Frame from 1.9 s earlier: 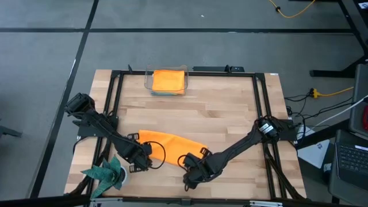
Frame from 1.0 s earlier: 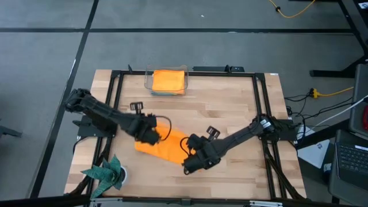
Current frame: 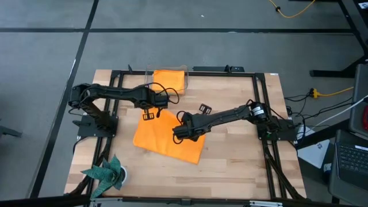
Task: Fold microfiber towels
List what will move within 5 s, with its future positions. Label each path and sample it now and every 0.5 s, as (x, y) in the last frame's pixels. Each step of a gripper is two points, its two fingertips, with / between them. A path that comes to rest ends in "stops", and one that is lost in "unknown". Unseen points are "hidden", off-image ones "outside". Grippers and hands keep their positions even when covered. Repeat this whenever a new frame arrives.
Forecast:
orange microfiber towel: (170, 136) (169, 138) (169, 140) (169, 142) (170, 142) (171, 141) (171, 140) (172, 138) (178, 134) stops
robot's left gripper: (148, 102)/(148, 102) (145, 116)/(145, 116) (139, 129)/(139, 129) (137, 136)/(137, 136) (138, 142)/(138, 144) (129, 134)/(130, 138) (153, 142)/(155, 145) (153, 139)/(156, 142) (173, 128)/(175, 130) (196, 142)/(198, 143) (193, 164)/(195, 165)
robot's right gripper: (199, 119)/(199, 119) (192, 134)/(192, 134) (192, 150)/(192, 150) (193, 157)/(193, 157) (193, 164)/(194, 161) (198, 156)/(200, 152) (207, 129)/(209, 124) (222, 124)/(224, 118) (232, 117)/(233, 111) (234, 120)/(234, 114) (234, 122)/(234, 116)

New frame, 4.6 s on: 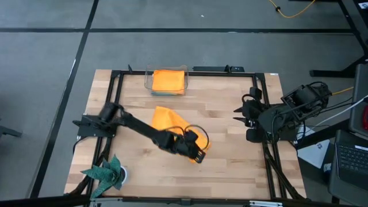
orange microfiber towel: (180, 133) (180, 133) (180, 133) (179, 139) (177, 146) stops
robot's left gripper: (198, 147)/(200, 148) (189, 170)/(191, 171) (196, 160)/(197, 160) (194, 154)/(194, 154) (188, 174)/(188, 174) (192, 192)/(192, 192) (180, 183)/(181, 190) (182, 179)/(182, 187) stops
robot's right gripper: (234, 120)/(234, 114) (234, 122)/(234, 116) (235, 124)/(235, 118) (235, 125)/(235, 119) (235, 126)/(235, 120) (235, 137)/(235, 131) (219, 162)/(218, 157) (215, 173)/(211, 165) (209, 178)/(202, 170) (204, 180)/(198, 173) (204, 178)/(198, 172)

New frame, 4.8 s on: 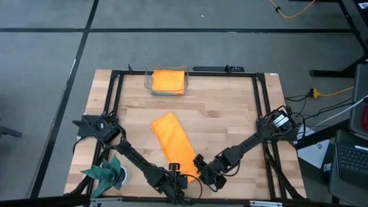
orange microfiber towel: (177, 147) (177, 147) (176, 146) (179, 150) (182, 155) (182, 155) (181, 153) stops
robot's left gripper: (181, 180)/(180, 188) (179, 179)/(179, 184) (180, 180)/(180, 181) (184, 179)/(184, 179) (194, 178)/(194, 178) (183, 168)/(183, 168) (175, 160)/(175, 160) (171, 151)/(171, 151) (168, 148)/(168, 148) (165, 144)/(166, 147) (157, 142)/(160, 147)
robot's right gripper: (204, 179)/(198, 173) (201, 175)/(198, 170) (199, 171)/(199, 170) (202, 167)/(202, 167) (211, 170)/(211, 170) (200, 154)/(200, 154) (190, 148)/(190, 148) (183, 142)/(183, 142) (181, 138)/(181, 138) (179, 139)/(178, 135) (179, 137)/(178, 130)

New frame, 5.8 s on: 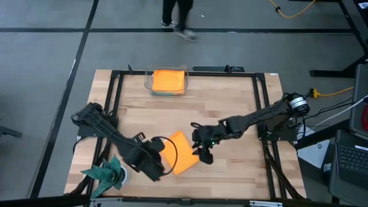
orange microfiber towel: (179, 153) (179, 153) (179, 153) (179, 153) (179, 153) (179, 153) (179, 153) (179, 154) (177, 155) (176, 157) (171, 148)
robot's left gripper: (152, 150)/(156, 156) (144, 131)/(146, 137) (149, 119)/(151, 122) (154, 116)/(154, 120) (146, 115)/(146, 119) (144, 118)/(143, 122) stops
robot's right gripper: (193, 155)/(193, 149) (187, 164)/(188, 159) (177, 155)/(179, 150) (171, 154)/(174, 149) (187, 149)/(191, 145) (188, 144)/(192, 140) (187, 141)/(192, 137) (183, 139)/(191, 134) (184, 144)/(190, 140) (174, 152)/(180, 147) (176, 155)/(177, 154)

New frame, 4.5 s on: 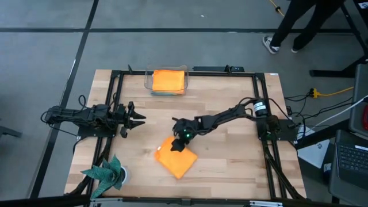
orange microfiber towel: (176, 157) (171, 148) (166, 140) (168, 112) (171, 84) (173, 76) (171, 78) (169, 79) stops
robot's right gripper: (174, 152)/(180, 147) (176, 155)/(177, 154) (161, 137)/(161, 137) (163, 92)/(163, 92) (168, 64)/(168, 64) (172, 72)/(172, 72) (171, 76)/(171, 76) (165, 83)/(165, 82) (164, 81)/(165, 76) (161, 70)/(164, 63) (157, 77)/(160, 72)

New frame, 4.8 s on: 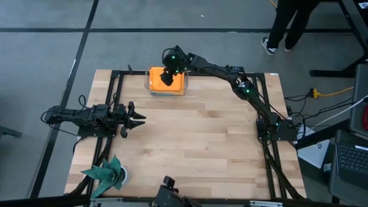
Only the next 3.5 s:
robot's right gripper: (160, 76)/(163, 70) (162, 87)/(164, 81) (184, 113)/(185, 104) (220, 129)/(218, 121) (233, 125)/(230, 118) stops

